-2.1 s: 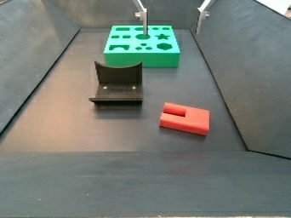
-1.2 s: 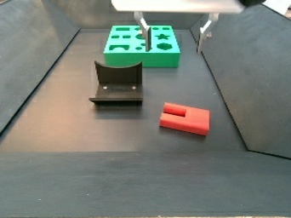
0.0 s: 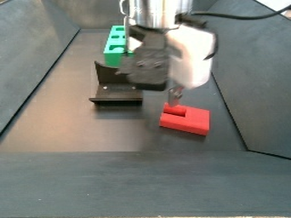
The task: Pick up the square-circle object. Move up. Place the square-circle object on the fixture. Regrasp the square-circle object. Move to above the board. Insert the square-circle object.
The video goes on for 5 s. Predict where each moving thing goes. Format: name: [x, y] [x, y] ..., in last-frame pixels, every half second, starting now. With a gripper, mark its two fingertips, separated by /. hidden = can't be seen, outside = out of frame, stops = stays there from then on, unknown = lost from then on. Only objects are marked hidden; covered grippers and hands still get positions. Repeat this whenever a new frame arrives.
red square-circle peg: [185, 119] [185, 119] [185, 119] [185, 119] [185, 119] [185, 119] [186, 120] [186, 117] [188, 107] [191, 97] [195, 79]
gripper: [148, 85]/[172, 103] [145, 90]/[157, 111] [152, 93]/[160, 118] [169, 99]/[173, 126] [171, 105]/[167, 131] [173, 107]/[167, 133] [170, 113]/[167, 124] [171, 111]/[168, 122] [171, 109]/[168, 120] [173, 92]/[171, 103] [176, 72]/[173, 83]

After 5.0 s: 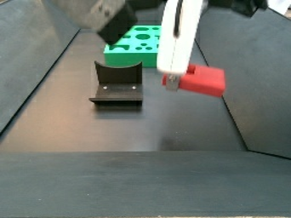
red square-circle peg: [195, 79] [199, 53] [180, 33] [154, 27] [135, 25] [124, 21] [119, 18] [117, 17] [116, 21] [118, 49] [118, 70]
gripper: [176, 72]/[173, 83] [180, 48]/[177, 58] [158, 32]/[159, 41] [133, 29]/[139, 36] [115, 29]/[126, 36] [106, 27]/[122, 34] [104, 27]/[123, 31] [105, 28]/[124, 28] [107, 32]/[126, 31] [111, 61]/[127, 60] [111, 85]/[125, 85]

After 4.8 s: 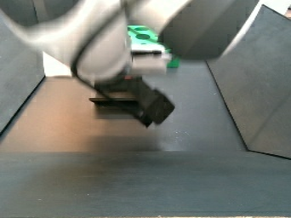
red square-circle peg: [118, 65] [117, 77] stops
gripper: [111, 76]/[126, 76] [110, 90]/[124, 90] [99, 84]/[132, 84] [95, 63]/[130, 63] [93, 36]/[130, 35] [96, 7]/[133, 5] [95, 9]/[133, 5] [95, 10]/[133, 6] [95, 8]/[135, 5] [95, 6]/[136, 4] [95, 11]/[136, 8]

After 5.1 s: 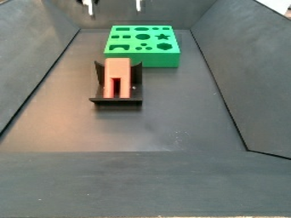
red square-circle peg: [117, 77] [117, 77] [117, 77] [118, 76] [110, 58] [98, 26] [87, 1] hidden hidden hidden hidden
gripper: [97, 17]/[137, 14] [102, 47]/[138, 44] [104, 68]/[137, 65] [113, 76]/[127, 74] [103, 57]/[119, 56] [90, 27]/[109, 26] outside outside outside outside outside

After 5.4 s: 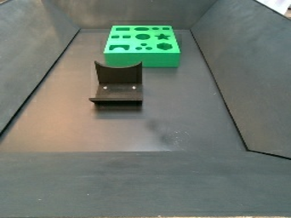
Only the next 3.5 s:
red square-circle peg: hidden hidden [162, 4] [163, 12] [164, 14] [162, 14] [164, 18] [167, 22]
gripper: outside outside outside [158, 10]/[168, 10] [158, 10]/[168, 10] [155, 11]/[165, 11] [159, 13]/[169, 13] [161, 20]/[170, 20]

